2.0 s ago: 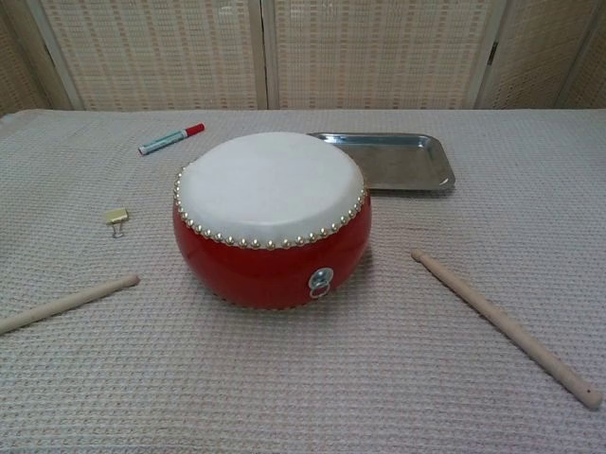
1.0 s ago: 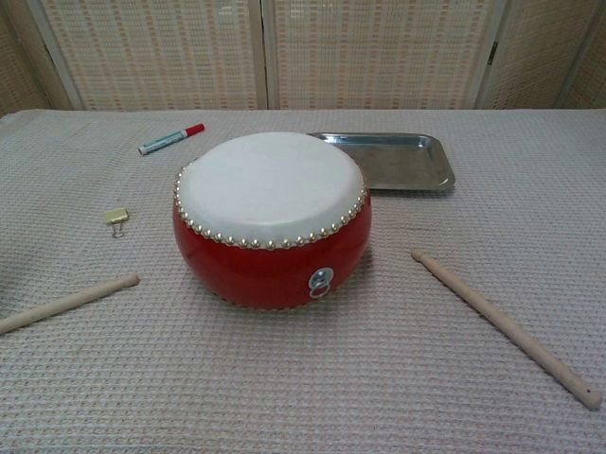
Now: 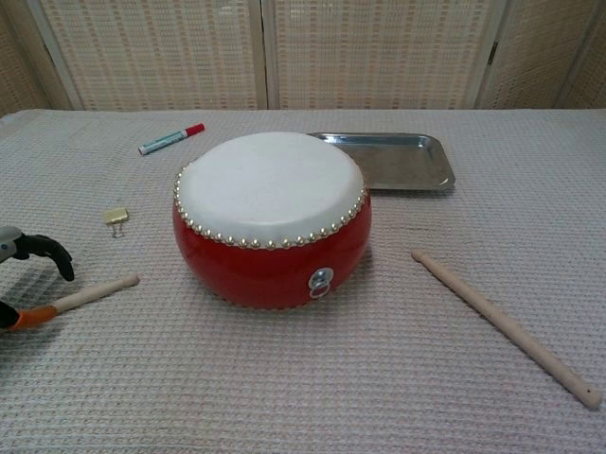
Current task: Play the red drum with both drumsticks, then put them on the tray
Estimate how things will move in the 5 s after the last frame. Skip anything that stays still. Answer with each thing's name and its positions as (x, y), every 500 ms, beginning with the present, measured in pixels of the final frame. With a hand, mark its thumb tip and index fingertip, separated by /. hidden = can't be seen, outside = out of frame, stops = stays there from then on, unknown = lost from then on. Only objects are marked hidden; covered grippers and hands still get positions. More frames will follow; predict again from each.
wooden drumstick: (41, 313) (41, 313) (42, 297) (41, 261) (27, 232) (14, 210) (21, 204) (0, 227) (0, 241) stops
left robot hand: (54, 310)/(70, 278) (64, 315)/(70, 292) (64, 301)/(68, 282) (53, 265)/(58, 244) (15, 214)/(23, 197) (3, 182)/(18, 174) (0, 178)/(35, 166) (0, 180)/(13, 165) (1, 181)/(3, 181) (5, 181)/(15, 202) (46, 216)/(31, 208)

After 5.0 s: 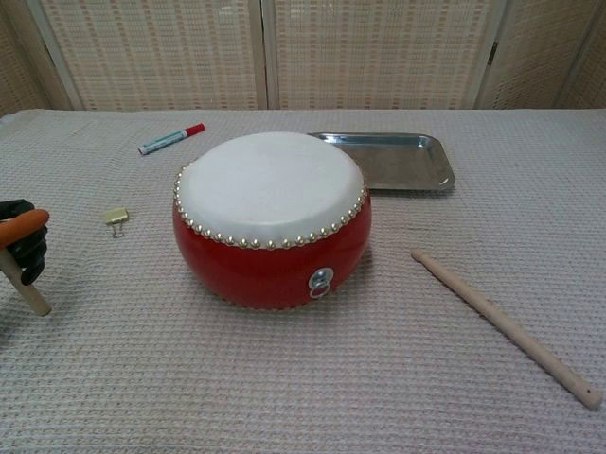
wooden drumstick: (0, 238) (0, 240) (0, 237) (0, 219) (11, 219) (0, 189) (0, 177) (0, 181) stops
wooden drumstick: (506, 325) (506, 325) (506, 325) (506, 325) (506, 325) (506, 325) (506, 325) (506, 325) (509, 320) (514, 307) (520, 264)
left robot hand: (46, 216)/(31, 208) (59, 228)/(40, 223) (73, 249)/(51, 241) (80, 255)/(51, 246) (68, 251)/(41, 248) (24, 226)/(0, 219) outside outside outside outside outside
right robot hand: outside outside outside outside outside outside (570, 316)/(540, 232) (499, 328)/(478, 255) (489, 326)/(472, 278) (489, 314)/(477, 288) (501, 273)/(493, 258)

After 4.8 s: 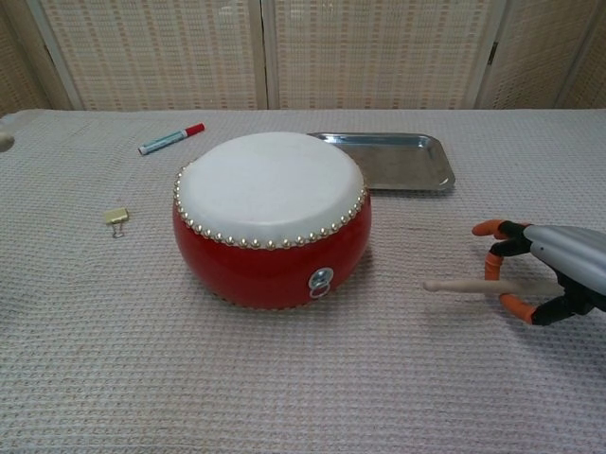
wooden drumstick: (0, 187) (0, 180) (0, 176) (0, 176) (0, 178) (0, 180) (0, 182) (0, 184) (0, 179) (14, 151) (52, 119)
wooden drumstick: (524, 288) (515, 228) (554, 187) (584, 209) (601, 224) (598, 214) (586, 203) (573, 195) (559, 188) (518, 136) (429, 102)
right robot hand: (501, 298)/(491, 282) (500, 235)/(495, 223) (542, 160)/(537, 154) (570, 176)/(565, 169) (580, 199)/(579, 185) (540, 222)/(559, 205) (521, 230)/(544, 217) (510, 233)/(533, 224) (525, 211)/(538, 205) (502, 161)/(511, 151) (429, 127)/(432, 115)

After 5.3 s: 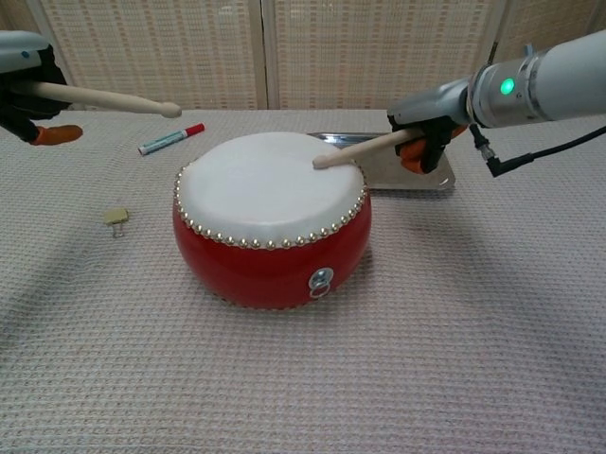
wooden drumstick: (80, 96) (146, 149) (116, 99) (141, 135) (142, 125) (144, 126) (132, 90) (134, 87) (171, 155) (148, 96) (153, 111)
wooden drumstick: (397, 138) (365, 68) (385, 134) (367, 110) (372, 110) (371, 105) (384, 134) (389, 128) (371, 62) (384, 123) (388, 109)
left robot hand: (80, 131)/(62, 104) (134, 171)/(121, 151) (108, 129)/(90, 107) (131, 161)/(116, 139) (133, 153)/(117, 132) (134, 152)/(119, 131) (125, 122)/(107, 99) (128, 119)/(110, 96) (158, 178)/(146, 158) (137, 126)/(119, 104) (140, 137)/(124, 115)
right robot hand: (402, 163)/(401, 151) (373, 93)/(375, 81) (392, 158)/(392, 148) (375, 131)/(376, 120) (378, 130)/(380, 120) (377, 128)/(379, 117) (388, 157)/(388, 147) (392, 149)/(393, 139) (380, 84)/(383, 74) (384, 142)/(385, 133) (389, 128)/(391, 118)

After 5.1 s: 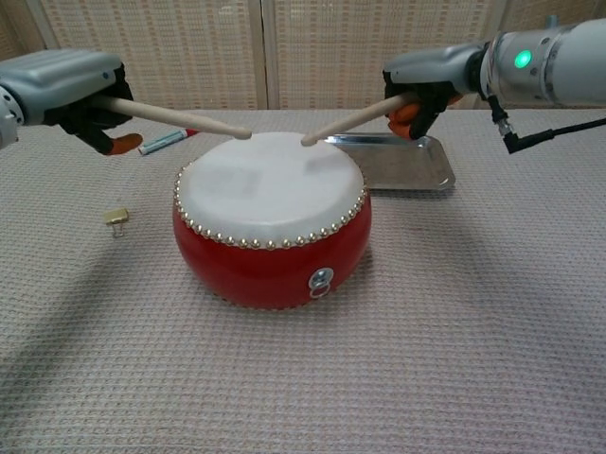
wooden drumstick: (154, 113) (168, 151) (122, 78) (93, 69) (72, 71) (65, 64) (75, 60) (116, 69) (157, 87) (180, 93) (195, 95)
wooden drumstick: (388, 106) (371, 72) (385, 118) (412, 107) (410, 108) (396, 150) (388, 178) stops
left robot hand: (141, 139)/(125, 117) (155, 174)/(142, 154) (115, 112)/(95, 88) (92, 106)/(70, 82) (77, 110)/(54, 86) (71, 105)/(48, 79) (78, 100)/(56, 74) (110, 104)/(91, 79) (143, 115)/(127, 91) (162, 118)/(148, 96) (176, 122)/(163, 99)
right robot hand: (390, 125)/(392, 115) (375, 94)/(378, 84) (384, 141)/(386, 131) (410, 131)/(413, 119) (414, 139)/(414, 118) (396, 156)/(388, 126) (383, 145)/(367, 110) (391, 107)/(362, 69) (378, 108)/(336, 63) (313, 142)/(270, 82) (259, 141)/(231, 90)

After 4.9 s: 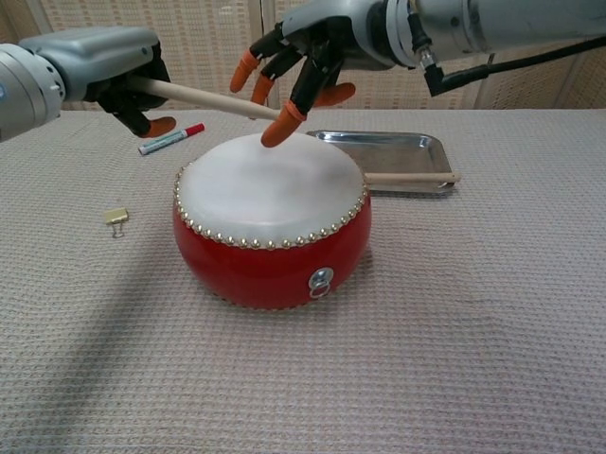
wooden drumstick: (192, 96) (206, 95) (218, 101) (220, 89) (225, 82) (233, 82) (277, 65) (387, 78) (426, 114) (412, 136) (401, 147)
left robot hand: (174, 123)/(161, 99) (184, 121)/(171, 98) (193, 125)/(180, 103) (197, 126)/(186, 106) (193, 120)/(174, 115) (188, 126)/(199, 63) (166, 125)/(194, 42) (127, 118)/(150, 35) (87, 122)/(106, 39) (73, 120)/(89, 36) (65, 118)/(80, 34)
right robot hand: (265, 143)/(234, 90) (234, 136)/(218, 91) (217, 118)/(215, 98) (210, 105)/(216, 84) (216, 99)/(223, 78) (225, 99)/(231, 77) (277, 83)/(281, 60) (382, 94)/(383, 74) (423, 126)/(422, 109) (413, 147)/(412, 130) (405, 157)/(405, 141)

